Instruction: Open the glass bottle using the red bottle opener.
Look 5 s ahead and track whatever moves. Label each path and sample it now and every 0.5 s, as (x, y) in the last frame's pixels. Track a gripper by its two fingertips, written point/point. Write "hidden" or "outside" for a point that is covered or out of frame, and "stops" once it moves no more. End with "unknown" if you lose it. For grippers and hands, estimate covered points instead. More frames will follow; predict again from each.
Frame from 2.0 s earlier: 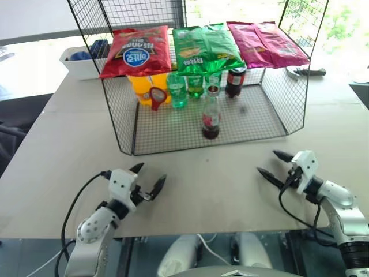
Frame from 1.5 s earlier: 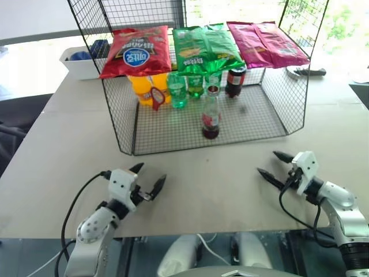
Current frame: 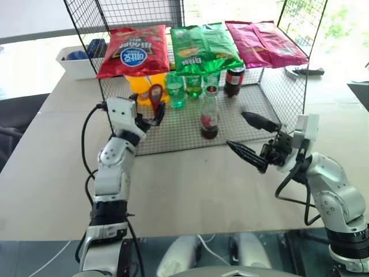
red bottle opener: (155, 96) (154, 98) (153, 99) (151, 99) (152, 101) (154, 103) (159, 102) (156, 98) (160, 96) (170, 105) (185, 118)
left gripper: (137, 93)/(164, 101) (141, 92)/(158, 96) (144, 90)/(152, 92) (145, 89)/(149, 89) (147, 92)/(151, 92) (150, 95)/(154, 95) (158, 98)/(162, 99) (152, 99)/(168, 102) (154, 99)/(161, 99) (165, 105)/(167, 106) (181, 116)/(180, 119)
right gripper: (226, 140)/(241, 113) (226, 141)/(241, 113) (226, 142)/(240, 113) (225, 143)/(241, 115) (225, 144)/(241, 116) (224, 145)/(241, 118) (224, 145)/(240, 119) (224, 145)/(241, 119) (225, 145)/(241, 119) (223, 150)/(237, 125) (220, 157)/(230, 136)

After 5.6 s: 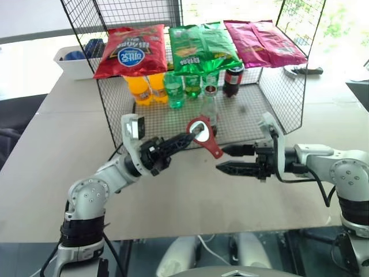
red bottle opener: (204, 135) (215, 145) (215, 138) (232, 124) (254, 108) (270, 96) (267, 94) (264, 92) (260, 92) (254, 94) (248, 97)
glass cola bottle: (210, 114) (210, 114) (210, 114) (210, 114) (210, 114) (210, 114) (210, 125) (209, 136) (209, 142) stops
red bottle cap: (211, 89) (211, 89) (211, 89) (211, 89) (211, 89) (211, 89) (212, 100) (212, 111) (210, 118) (210, 120) (209, 122)
left gripper: (201, 129)/(196, 134) (213, 135)/(208, 141) (216, 131)/(211, 135) (211, 120)/(213, 128) (205, 108)/(216, 120) (202, 99)/(220, 114) (204, 111)/(221, 125) (205, 123)/(223, 137) (205, 127)/(223, 141) (206, 125)/(224, 138) (206, 123)/(226, 135)
right gripper: (216, 166)/(221, 149) (210, 177)/(212, 163) (213, 162)/(214, 158) (225, 145)/(228, 142) (243, 127)/(246, 125) (256, 114)/(259, 112) (253, 111)/(257, 109) (250, 109)/(254, 107) (247, 109)/(251, 106) (243, 111)/(247, 108) (239, 113)/(243, 111)

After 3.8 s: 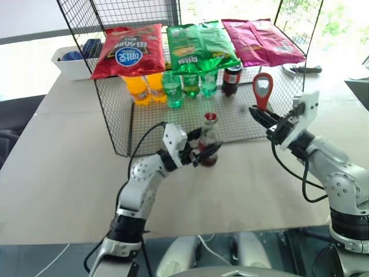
red bottle opener: (263, 91) (257, 93) (251, 96) (240, 100) (221, 120) (214, 123) (212, 121) (214, 119) (218, 116) stops
red bottle cap: (210, 117) (210, 119) (210, 122) (209, 124) (207, 124) (206, 123) (207, 122) (209, 120) (213, 117) stops
left gripper: (205, 128)/(223, 143) (205, 126)/(224, 139) (206, 124)/(225, 136) (206, 123)/(226, 134) (205, 122)/(224, 134) (203, 122)/(222, 132) (202, 121)/(222, 130) (204, 120)/(222, 128) (207, 118)/(225, 125) stops
right gripper: (248, 108)/(253, 106) (245, 110)/(249, 108) (241, 112)/(245, 110) (234, 115)/(238, 112) (228, 125)/(229, 118) (222, 124)/(222, 116) (220, 116)/(221, 109) (220, 111)/(222, 106) (223, 107)/(226, 102) (223, 102)/(225, 97) (222, 102)/(224, 97)

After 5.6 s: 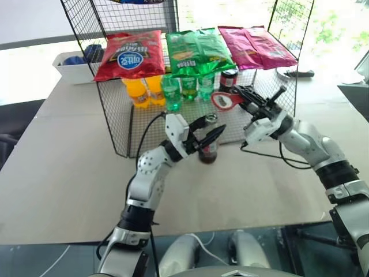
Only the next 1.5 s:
red bottle opener: (225, 100) (229, 100) (233, 111) (239, 127)
left gripper: (208, 116)/(226, 125) (205, 120)/(229, 137) (203, 123)/(227, 141) (201, 126)/(223, 147)
right gripper: (231, 91)/(234, 85) (236, 99)/(237, 91) (235, 115)/(239, 108) (233, 139)/(242, 133)

